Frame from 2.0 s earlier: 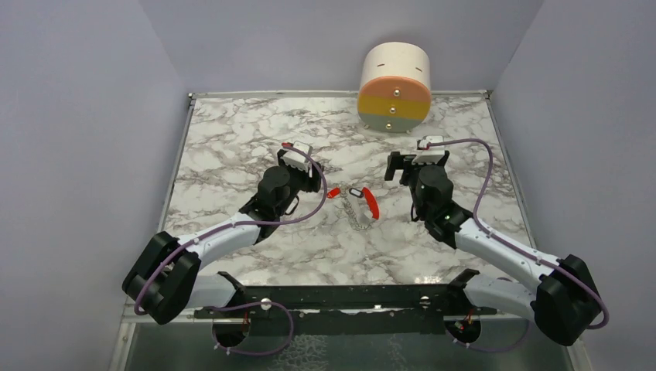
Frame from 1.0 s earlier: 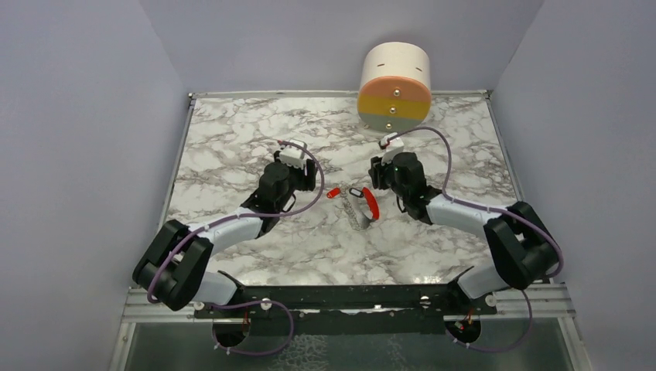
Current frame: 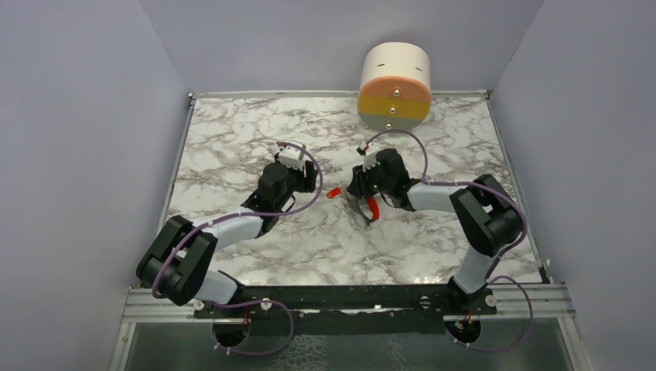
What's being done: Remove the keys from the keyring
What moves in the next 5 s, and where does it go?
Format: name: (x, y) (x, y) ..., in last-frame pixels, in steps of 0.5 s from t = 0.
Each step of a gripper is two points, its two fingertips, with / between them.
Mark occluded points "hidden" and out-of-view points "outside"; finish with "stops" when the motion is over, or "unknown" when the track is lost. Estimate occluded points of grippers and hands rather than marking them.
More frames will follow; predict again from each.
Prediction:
metal keyring holder with red handle: (361, 208) (359, 207) (357, 206) (356, 205) (356, 205) (356, 205) (350, 204) (333, 202) (330, 205) (331, 204) (337, 197)
key with red tag: (334, 193) (333, 191) (332, 187) (331, 185) (331, 185) (331, 185) (330, 183) (330, 180) (333, 178) (335, 179) hidden
robot's left gripper: (301, 165)/(317, 169) (302, 166)/(318, 171) (303, 166)/(318, 171) (303, 167)/(319, 172) (304, 167)/(319, 171) (304, 167)/(319, 172) (305, 167)/(320, 172) (306, 168)/(321, 172) (308, 171)/(323, 176) (311, 172)/(326, 177) (317, 171)/(331, 178)
robot's right gripper: (348, 189)/(353, 186) (344, 189)/(351, 186) (348, 181)/(355, 178) (349, 178)/(356, 174) (345, 178)/(356, 173) (344, 184)/(354, 179) (340, 179)/(346, 176) (343, 180)/(348, 178) (344, 186)/(351, 182) (344, 189)/(345, 188) (350, 177)/(351, 177)

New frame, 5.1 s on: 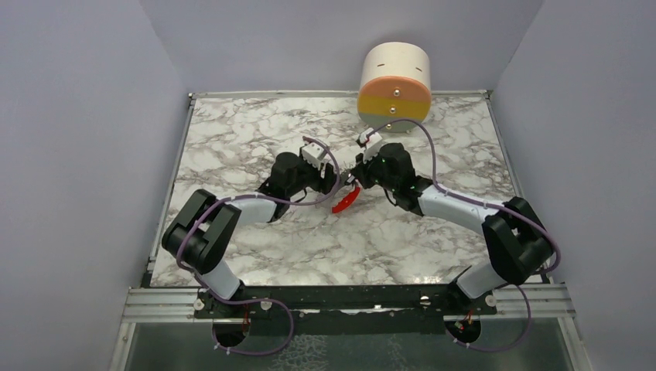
metal keyring holder with red handle: (339, 195) (344, 195) (346, 192) (348, 190) (351, 189) (353, 191) (353, 194) (352, 198) (352, 196) (350, 189) (348, 186)
robot's left gripper: (326, 165)/(340, 176) (335, 150)/(342, 168) (332, 157)/(333, 170) (350, 174)/(347, 188) (357, 152)/(361, 170) (353, 158)/(357, 174) (357, 167)/(358, 181) (357, 171)/(358, 178) (358, 172)/(358, 183) (357, 176)/(357, 177) (353, 171)/(354, 172)
robot's right gripper: (351, 171)/(352, 171) (357, 173)/(358, 173) (360, 167)/(361, 167) (359, 167)/(359, 166) (360, 164)/(361, 163) (362, 168)/(362, 167) (359, 170)/(360, 169) (358, 171)/(359, 170) (358, 171)/(358, 170) (358, 172)/(359, 170) (363, 173)/(371, 161)

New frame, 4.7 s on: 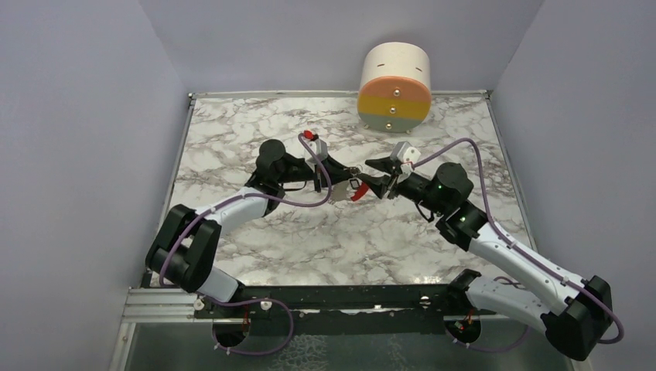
robot's left gripper: (354, 173)/(354, 174) (354, 174)/(355, 175) (348, 180)/(348, 181) (341, 180)/(341, 182) (350, 178)/(351, 179) (351, 179)/(352, 180) (351, 170)/(356, 186) (349, 166)/(355, 185) (352, 161)/(356, 175) (357, 166)/(359, 174) (359, 170)/(360, 177)
robot's right gripper: (357, 174)/(365, 162) (363, 176)/(369, 168) (363, 177)/(374, 165) (355, 181)/(366, 166) (352, 186)/(361, 170) (353, 179)/(354, 177) stops

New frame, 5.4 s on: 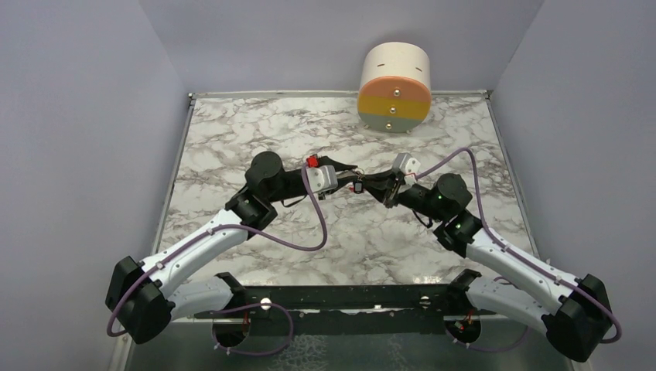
metal keyring holder with red handle: (346, 179) (350, 181) (355, 183) stops
key with red tag: hidden hidden hidden (358, 191) (364, 173) hidden hidden hidden hidden hidden hidden
robot's right gripper: (357, 178)/(359, 175) (357, 179)/(365, 167) (359, 178)/(373, 159) (365, 175)/(388, 152) (367, 171)/(393, 152) (369, 174)/(392, 157) (380, 171)/(405, 153) (366, 183)/(375, 168) (364, 192)/(374, 170) (358, 193)/(365, 176) (356, 192)/(361, 178)

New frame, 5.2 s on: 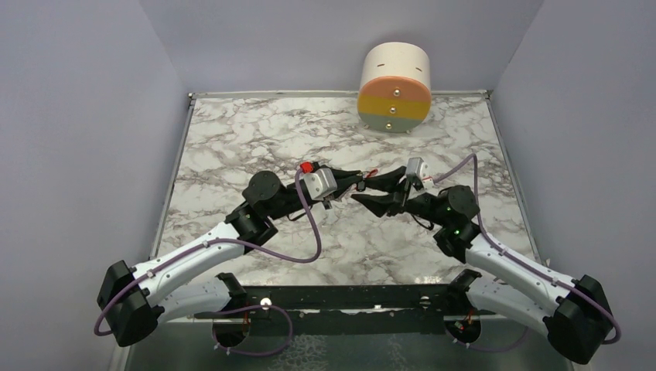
metal keyring holder with red handle: (359, 181) (362, 184) (364, 188) (367, 192) (373, 191) (378, 184) (374, 185) (373, 186) (375, 184) stops
key with black tag: (361, 184) (369, 185) (375, 185) (379, 185) (385, 174) stops
robot's left gripper: (363, 174)/(363, 175) (364, 176)/(365, 177) (367, 179)/(367, 179) (366, 179)/(367, 182) (359, 179)/(360, 183) (350, 157)/(353, 162) (363, 160)/(366, 166) (371, 167)/(375, 179) (377, 171)/(381, 184) stops
robot's right gripper: (353, 192)/(357, 180) (363, 184)/(363, 182) (370, 182)/(371, 180) (374, 181)/(375, 179) (382, 170)/(383, 169) stops

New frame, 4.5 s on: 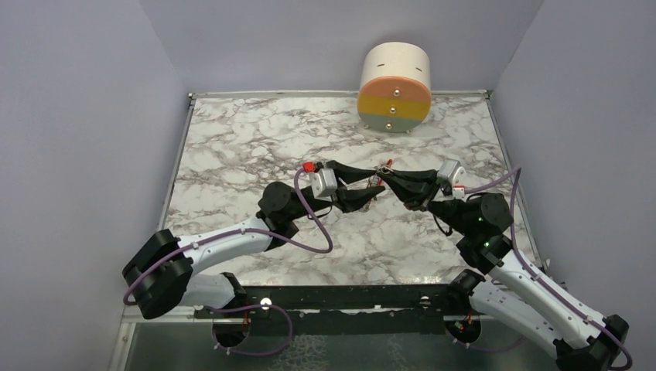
metal keyring holder with red handle: (376, 183) (376, 181) (377, 179) (380, 173) (380, 166) (365, 158) (357, 157) (352, 157) (342, 154) (337, 153) (335, 154)
key with black tag: (385, 174) (386, 174) (387, 173) (388, 172) (389, 171) (381, 173) (379, 166) (377, 158) (376, 157) stops
robot's left gripper: (381, 172)/(385, 186) (380, 170)/(385, 184) (380, 165)/(386, 179) (385, 165)/(387, 169) (383, 161)/(384, 165) (368, 157)/(370, 160) (362, 158)/(364, 160) (361, 158)/(363, 161) (355, 155)/(357, 158) stops
robot's right gripper: (380, 170)/(381, 168) (381, 170)/(382, 168) (381, 170)/(382, 168) (383, 169)/(384, 167) (383, 169)/(384, 167) (376, 171)/(377, 170) (376, 163)/(377, 162) (375, 155)/(376, 153) (372, 153)/(373, 151) (370, 155)/(371, 154) (366, 156)/(367, 155)

